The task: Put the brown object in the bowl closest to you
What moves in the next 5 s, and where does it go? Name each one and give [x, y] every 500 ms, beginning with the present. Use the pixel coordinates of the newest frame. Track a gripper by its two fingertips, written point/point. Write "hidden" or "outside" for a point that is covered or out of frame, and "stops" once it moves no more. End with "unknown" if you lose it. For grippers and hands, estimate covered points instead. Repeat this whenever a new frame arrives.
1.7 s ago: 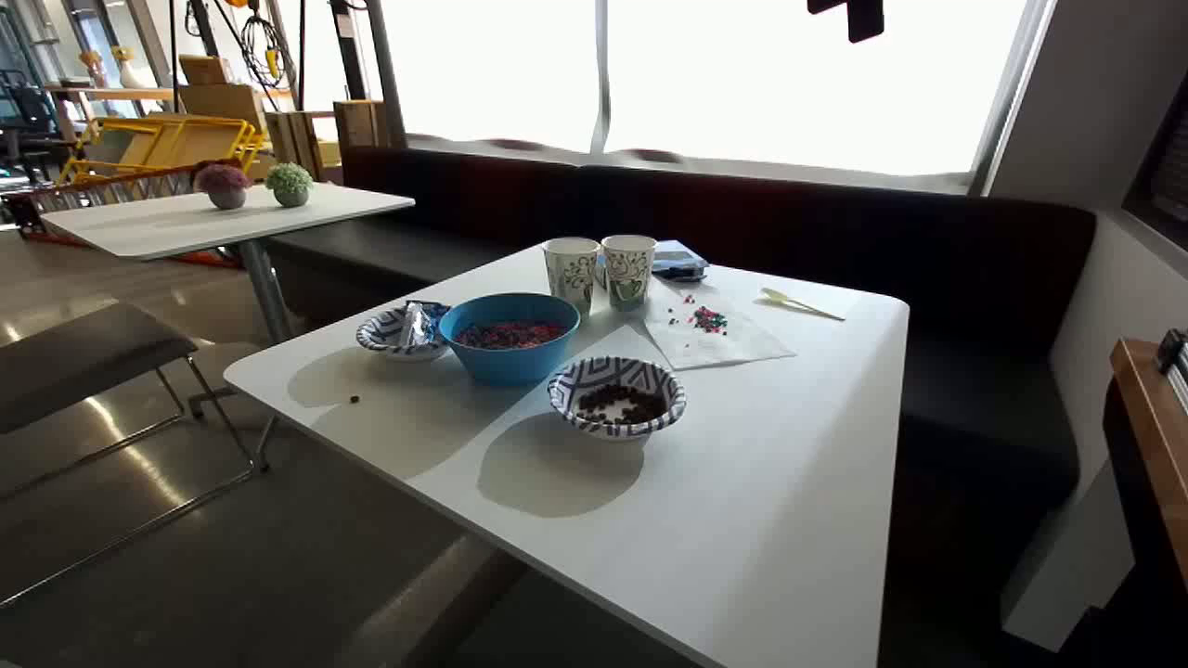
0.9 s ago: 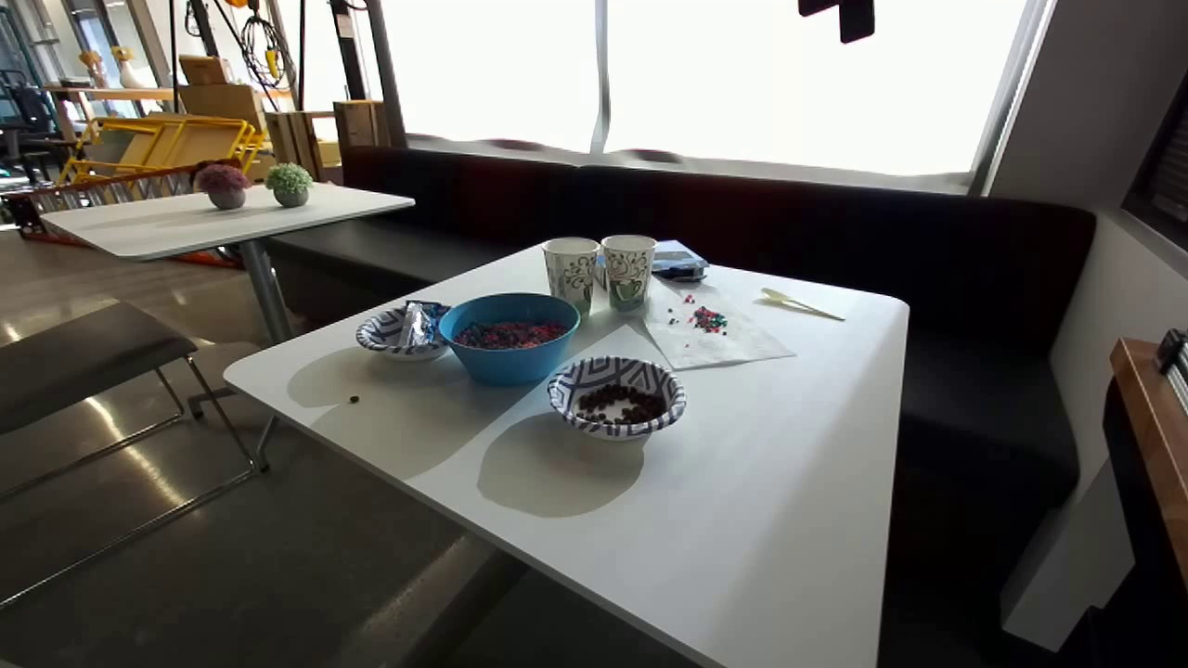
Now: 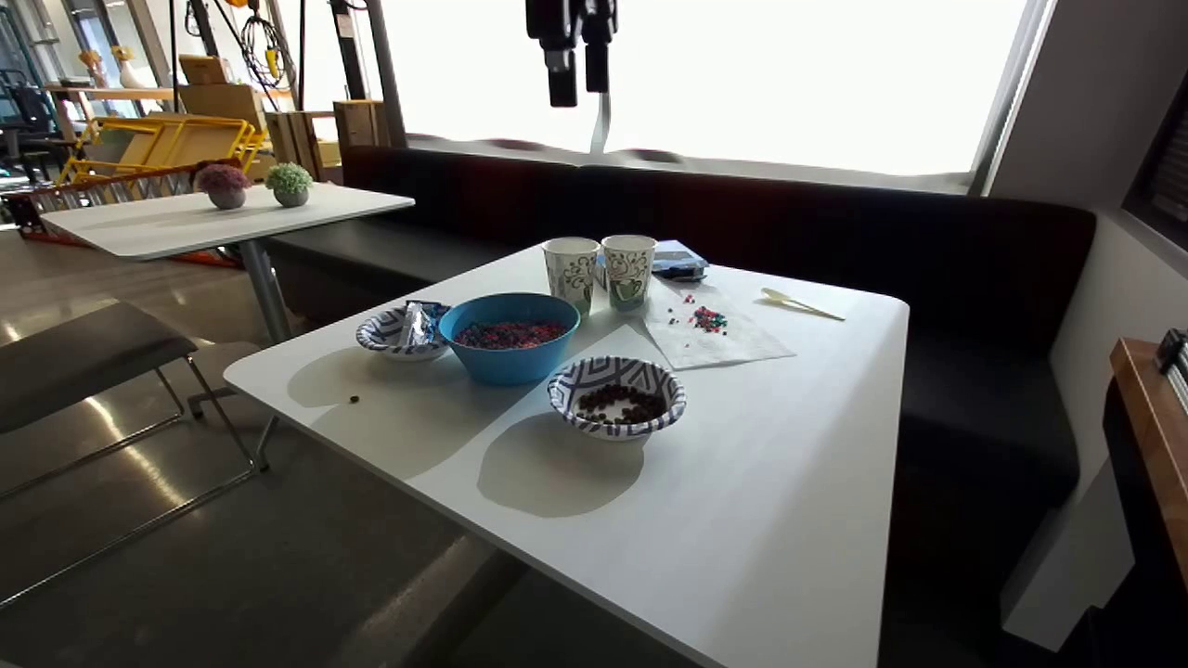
gripper: [593, 93]/[564, 108] [525, 124]/[501, 134] [512, 120]/[477, 130] [441, 176]/[405, 199] [385, 240]/[366, 277] [368, 283]/[359, 322] [353, 333]/[346, 378] [362, 349]/[356, 396] [361, 349]/[355, 396] [366, 346]/[360, 392] [373, 348]/[368, 393]

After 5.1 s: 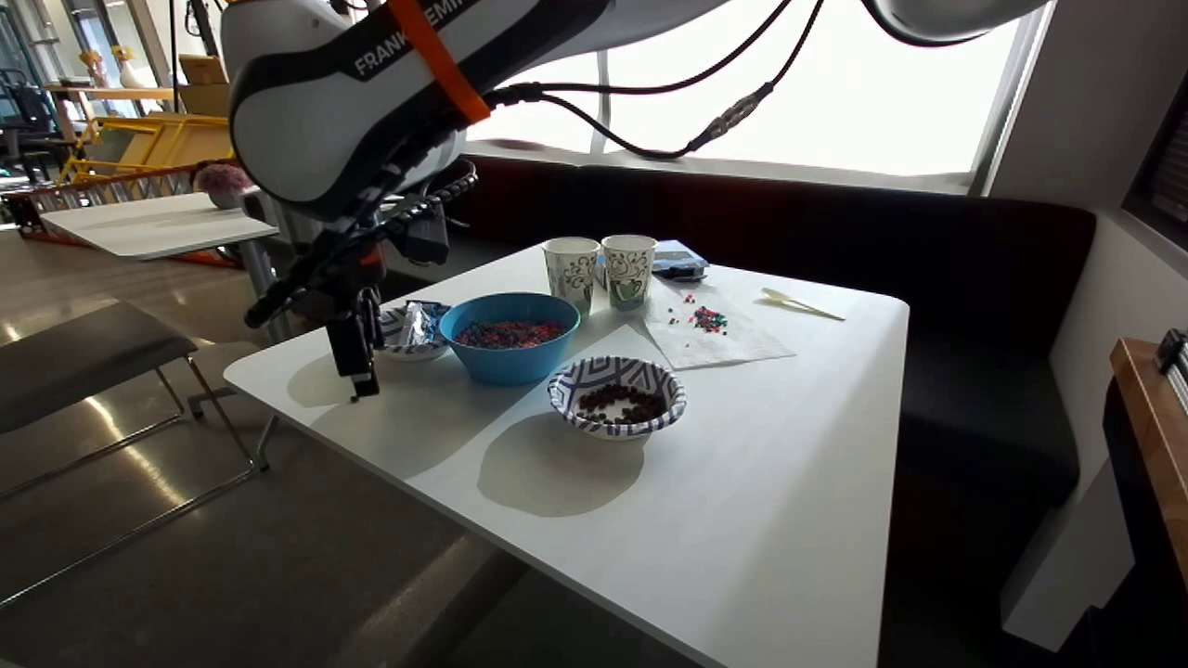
gripper: [374, 348]/[370, 392] [373, 345]/[373, 388] [369, 355]/[374, 396] [364, 363]/[373, 404] [359, 367]/[366, 397] [351, 373]/[357, 397] [350, 387]/[355, 406] [355, 388]/[360, 405] [348, 383]/[351, 398] [349, 390]/[351, 402] [351, 393]/[352, 401]

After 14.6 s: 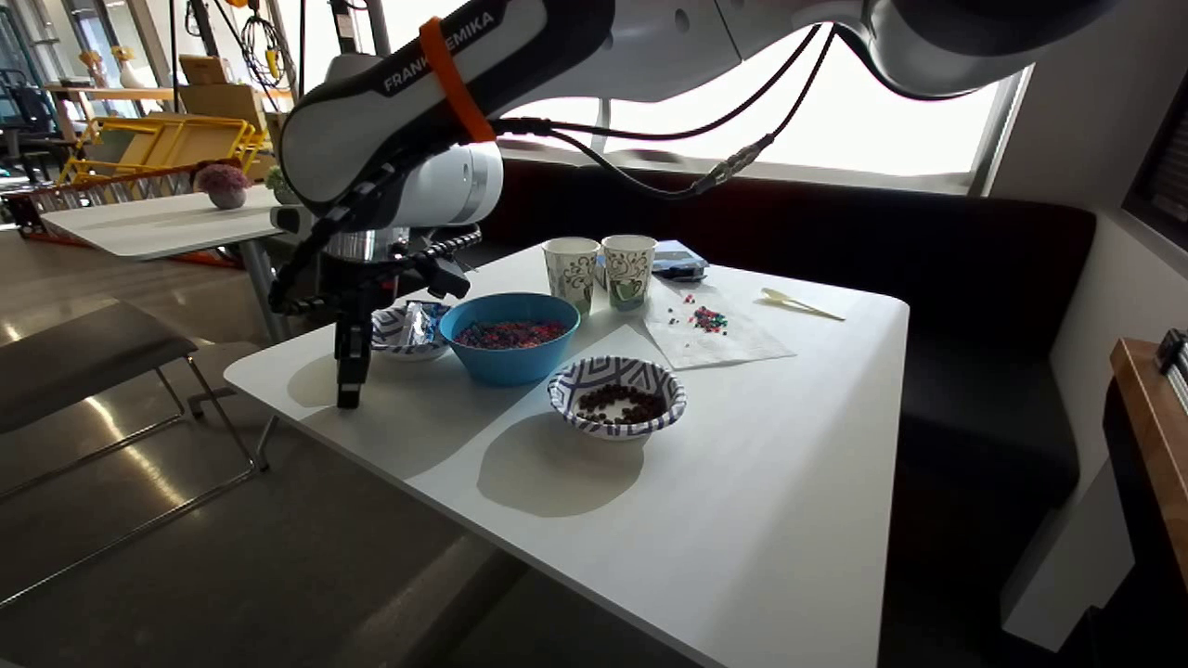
gripper: [349, 402]/[349, 407] [348, 402]/[348, 406] [346, 402]/[346, 406] [344, 403]/[345, 406] [340, 403]/[340, 404] [342, 402]/[342, 404] [362, 408]/[362, 410] [403, 408]/[403, 409] [462, 400]/[462, 401] [536, 388]/[536, 388] [579, 378]/[579, 378]

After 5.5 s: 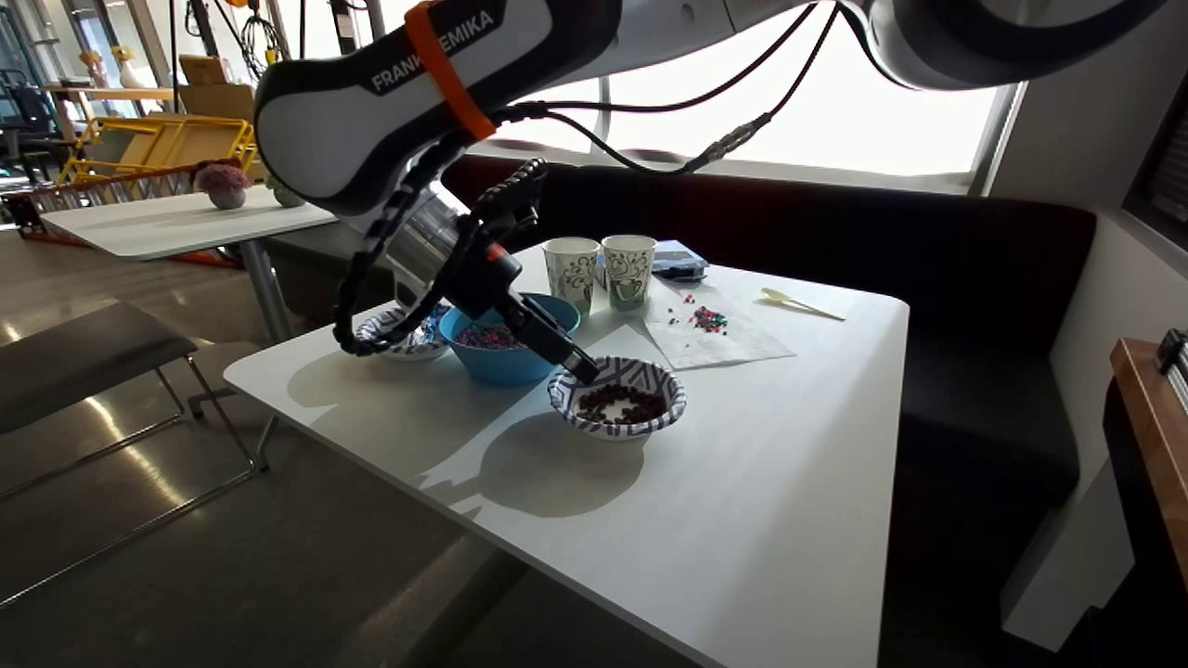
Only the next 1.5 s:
gripper: [591, 370]/[594, 377] [564, 359]/[575, 377] [468, 333]/[487, 353] [379, 296]/[395, 321]

